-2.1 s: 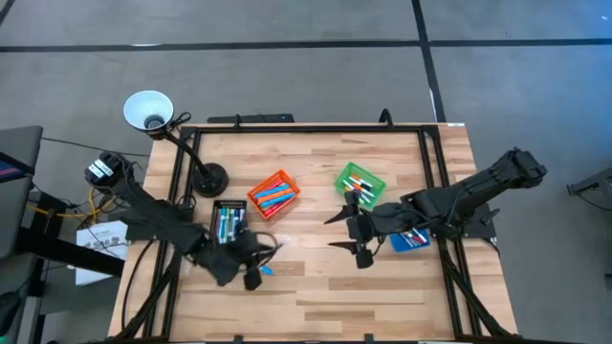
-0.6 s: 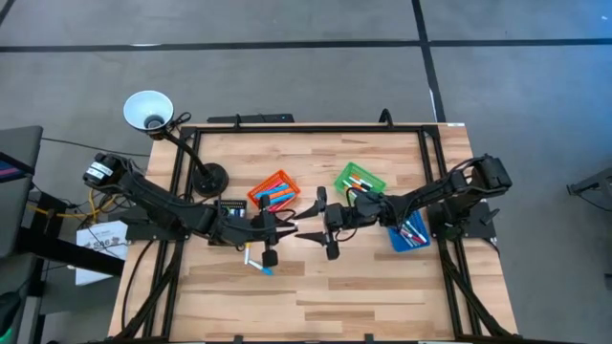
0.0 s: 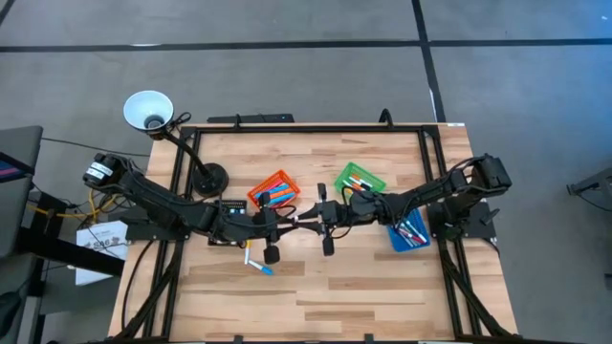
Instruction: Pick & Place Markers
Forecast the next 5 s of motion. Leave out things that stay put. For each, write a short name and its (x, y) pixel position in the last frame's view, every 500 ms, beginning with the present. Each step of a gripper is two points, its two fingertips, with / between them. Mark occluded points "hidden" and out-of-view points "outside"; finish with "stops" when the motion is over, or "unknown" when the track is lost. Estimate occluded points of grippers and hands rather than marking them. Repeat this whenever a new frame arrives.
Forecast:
thin white marker: (290, 225) (291, 225) (331, 220) hidden hidden hidden hidden hidden hidden (379, 225) hidden
white marker with blue cap: (261, 268) (261, 268) (261, 268) (261, 268) (261, 268) (261, 268) (261, 268) (261, 268) (268, 259) (287, 237) (295, 231)
blue basket: (406, 227) (406, 227) (406, 227) (406, 227) (406, 227) (404, 228) (394, 230) stops
robot's left gripper: (298, 222)/(299, 226) (298, 221)/(299, 228) (299, 210)/(300, 219) (299, 201)/(301, 210) (300, 206)/(302, 214) (301, 209)/(302, 218) (295, 245)/(293, 253) (267, 261)/(265, 269) (265, 264)/(262, 272) (292, 240)/(292, 242) (303, 228)/(303, 232)
robot's right gripper: (293, 223)/(292, 220) (296, 225)/(296, 223) (352, 216)/(352, 215) (398, 216)/(399, 215) (400, 224)/(408, 217) (398, 228)/(405, 223) (378, 232)/(384, 226) (355, 226)/(360, 218) (351, 225)/(355, 217) (331, 224)/(334, 215) (296, 229)/(299, 219)

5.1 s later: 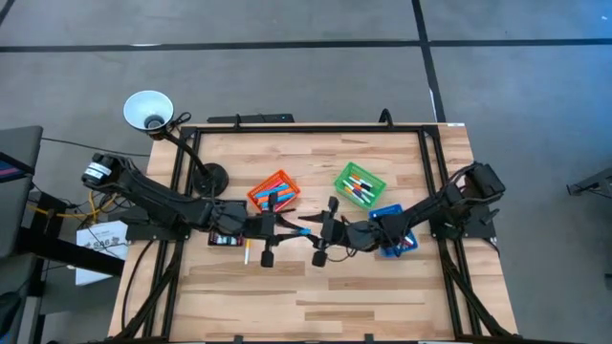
white marker with blue cap: (296, 231) (297, 231) (297, 231) (298, 231) (301, 229) (330, 209) hidden hidden hidden (350, 191) hidden
robot's left gripper: (304, 229)/(303, 233) (304, 230)/(304, 233) (304, 229)/(304, 233) (304, 229)/(304, 233) (306, 228)/(306, 233) (306, 222)/(306, 233) (306, 222)/(306, 232) (306, 222)/(306, 232) (306, 222)/(306, 232) (286, 254)/(287, 261) (252, 269)/(257, 272)
robot's right gripper: (295, 229)/(298, 219) (294, 232)/(295, 224) (291, 237)/(293, 223) (291, 233)/(292, 227) (293, 231)/(293, 228) (315, 217)/(316, 214) (358, 188)/(360, 186) (361, 193)/(363, 190) (349, 198)/(355, 191) (333, 207)/(338, 197) (341, 192)/(344, 184)

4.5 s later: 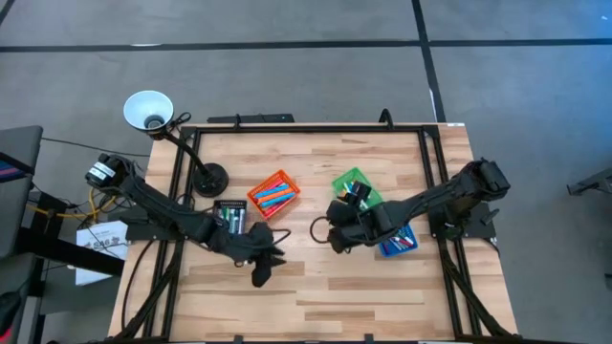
robot's left gripper: (286, 254)/(287, 261) (252, 269)/(257, 272) (242, 250)/(247, 253) (239, 253)/(245, 256) (267, 243)/(268, 249) (264, 240)/(265, 247) (263, 242)/(263, 245) (259, 251)/(262, 256) (252, 251)/(255, 256) (253, 252)/(254, 254) (258, 247)/(259, 249)
robot's right gripper: (333, 207)/(338, 197) (341, 192)/(344, 184) (344, 175)/(349, 168) (344, 183)/(348, 175) stops

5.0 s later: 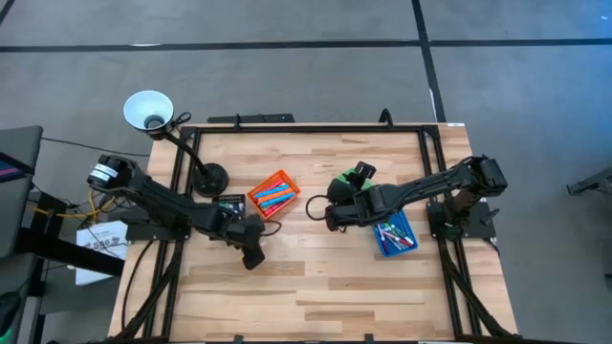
white marker with yellow cap: hidden (271, 217) (277, 209) (284, 210) (289, 216) (292, 218) (292, 217) (301, 213) (341, 196) hidden hidden
robot's left gripper: (258, 247)/(259, 249) (274, 218)/(274, 220) (288, 208)/(288, 211) (295, 209)/(295, 212) (303, 215)/(303, 219) (303, 215)/(303, 218) (303, 215)/(303, 218) (303, 213)/(303, 220) (302, 207)/(303, 216) (302, 206)/(303, 214) (303, 201)/(304, 209)
robot's right gripper: (340, 183)/(344, 175) (342, 195)/(346, 186) (358, 212)/(360, 202) (340, 208)/(341, 197) (303, 227)/(303, 216) (293, 229)/(293, 219) (293, 223)/(293, 221) (295, 221)/(295, 219) (336, 195)/(337, 193) (360, 188)/(362, 186) (359, 192)/(363, 187)

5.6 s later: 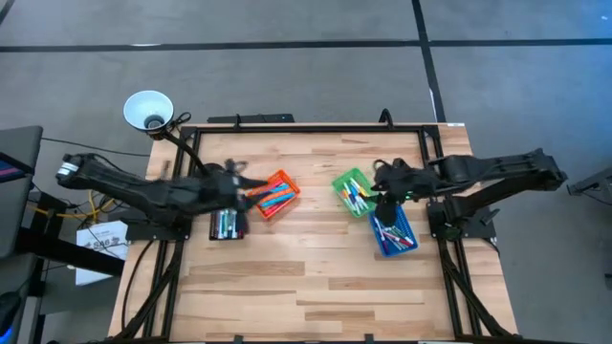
robot's left gripper: (273, 184)/(275, 192) (227, 165)/(227, 173) (227, 164)/(228, 172) (227, 158)/(229, 165) (205, 148)/(208, 153) (201, 159)/(201, 165) (207, 163)/(207, 169) (223, 174)/(223, 181) (232, 183)/(232, 189) (245, 194)/(245, 200) (242, 188)/(243, 194)
robot's right gripper: (367, 198)/(370, 190) (367, 198)/(368, 189) (394, 204)/(391, 194) (428, 195)/(424, 186) (429, 193)/(425, 184) (420, 185)/(418, 177) (417, 189)/(415, 180) (406, 190)/(405, 182) (392, 196)/(391, 188) (384, 202)/(383, 194) (383, 203)/(382, 196)

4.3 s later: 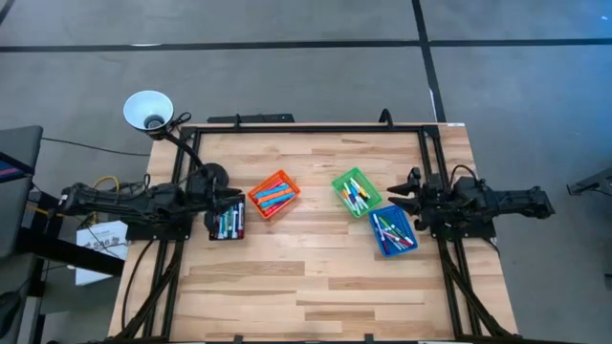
robot's left gripper: (242, 192)/(242, 198) (246, 193)/(246, 200) (240, 186)/(240, 193) (242, 187)/(242, 193) (242, 187)/(243, 193) (231, 180)/(231, 186) (221, 174)/(221, 181) (221, 174)/(220, 181) (224, 176)/(224, 183) (238, 186)/(238, 192) (229, 181)/(228, 187)

